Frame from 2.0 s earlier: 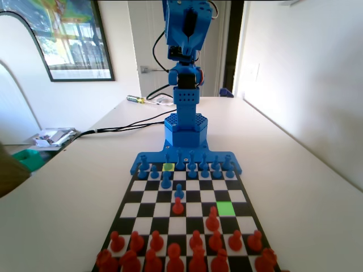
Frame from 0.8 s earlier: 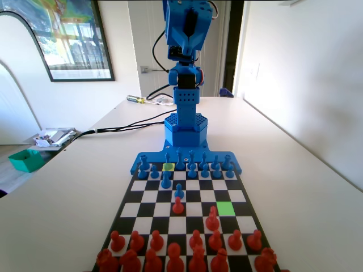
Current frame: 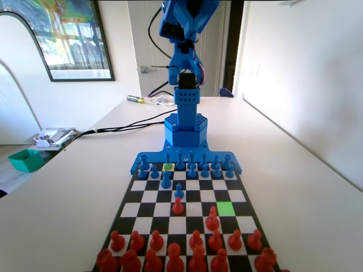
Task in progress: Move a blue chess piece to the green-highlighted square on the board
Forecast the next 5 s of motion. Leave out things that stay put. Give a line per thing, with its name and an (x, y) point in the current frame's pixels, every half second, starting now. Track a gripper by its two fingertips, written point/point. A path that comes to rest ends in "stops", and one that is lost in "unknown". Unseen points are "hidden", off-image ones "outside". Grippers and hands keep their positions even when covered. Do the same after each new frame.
gripper: (188, 52)/(188, 52) (156, 95)/(156, 95) (154, 131)/(156, 130) (154, 148)/(158, 145) (158, 157)/(163, 153) (157, 163)/(162, 160) (164, 163)/(168, 160) (164, 167)/(168, 164) (166, 170)/(170, 167) (166, 171)/(167, 170) (166, 171)/(167, 170)

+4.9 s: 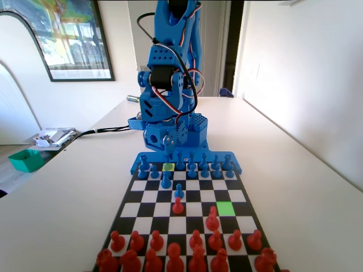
blue chess bishop: (168, 162) (169, 152) (169, 143) (191, 160) (217, 183) (230, 198) (229, 201) (228, 202) stops
gripper: (166, 172)/(167, 171) (162, 159)/(163, 158) (162, 153)/(164, 153) (189, 175)/(191, 175) (215, 193)/(217, 192) (225, 208)/(227, 208) (224, 210)/(226, 210) (224, 213)/(229, 211) (221, 211)/(229, 208) (224, 191)/(230, 189) (200, 114)/(200, 114)

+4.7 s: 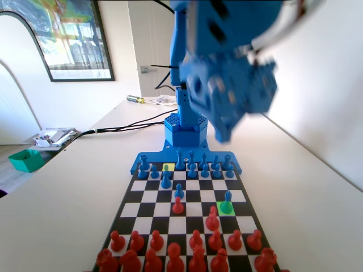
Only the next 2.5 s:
gripper: (216, 164)/(216, 164) (190, 94)/(190, 94) (185, 91)/(185, 91) (181, 79)/(181, 79) (181, 71)/(181, 71) (181, 71)/(181, 71)

